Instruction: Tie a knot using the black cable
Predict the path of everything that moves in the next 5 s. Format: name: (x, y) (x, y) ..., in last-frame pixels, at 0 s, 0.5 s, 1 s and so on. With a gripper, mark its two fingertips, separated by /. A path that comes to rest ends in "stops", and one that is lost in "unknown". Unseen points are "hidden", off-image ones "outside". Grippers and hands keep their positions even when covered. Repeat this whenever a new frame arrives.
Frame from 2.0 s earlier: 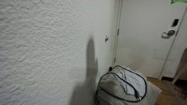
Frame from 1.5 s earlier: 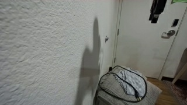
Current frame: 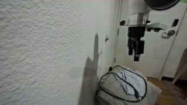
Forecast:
gripper: (130, 55)/(136, 60) (129, 61)/(136, 67) (128, 69)/(136, 77) (124, 83)/(134, 91) (124, 85)/(133, 94) (124, 91)/(134, 101) (120, 98)/outside (117, 94)/(124, 104) (116, 96)/outside (116, 97)/(121, 104) (117, 99)/(118, 100)

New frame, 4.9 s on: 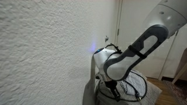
black power cable: (124, 85) (124, 83) (125, 82) (127, 83) (128, 82) (130, 80) (133, 79) (133, 80) (131, 82) (129, 85) (129, 85)
gripper: (117, 99)/(118, 101) (116, 92)/(117, 93) (121, 86)/(121, 88) (129, 89)/(129, 91) (132, 91)/(132, 92) (138, 85)/(138, 86) (148, 81)/(148, 82) (153, 83)/(153, 84) (144, 84)/(146, 89) (144, 86)/(151, 97) (148, 84)/(155, 95)

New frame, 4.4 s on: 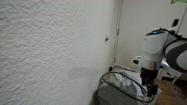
gripper: (143, 86)/(149, 95) (148, 84)/(155, 96) (150, 83)/(155, 93) (148, 81)/(152, 92) (145, 79)/(146, 89) (146, 85)/(145, 94) (142, 85)/(140, 92) (140, 86)/(138, 92) (138, 87)/(138, 88) (139, 84)/(137, 87) (139, 84)/(138, 85)

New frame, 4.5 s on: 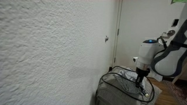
gripper: (139, 84)/(137, 87) (139, 84)/(138, 86) (144, 89)/(143, 92) (147, 90)/(146, 93) (148, 90)/(145, 94) (146, 92)/(144, 95) (147, 92)/(145, 96) (147, 91)/(144, 95) (146, 92)/(143, 96) (145, 94)/(144, 96) (144, 92)/(144, 93)

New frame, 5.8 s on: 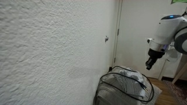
gripper: (149, 68)/(148, 69) (150, 70)/(148, 71) (144, 86)/(141, 92) (146, 81)/(142, 86) (146, 80)/(142, 85) (146, 81)/(142, 86) (147, 81)/(142, 86) (145, 82)/(141, 87) (143, 81)/(138, 87) (143, 83)/(139, 88) (143, 84)/(138, 90)

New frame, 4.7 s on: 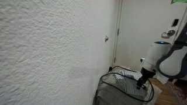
gripper: (143, 83)/(138, 88) (143, 85)/(138, 90) (144, 85)/(139, 90) (143, 86)/(138, 90) stops

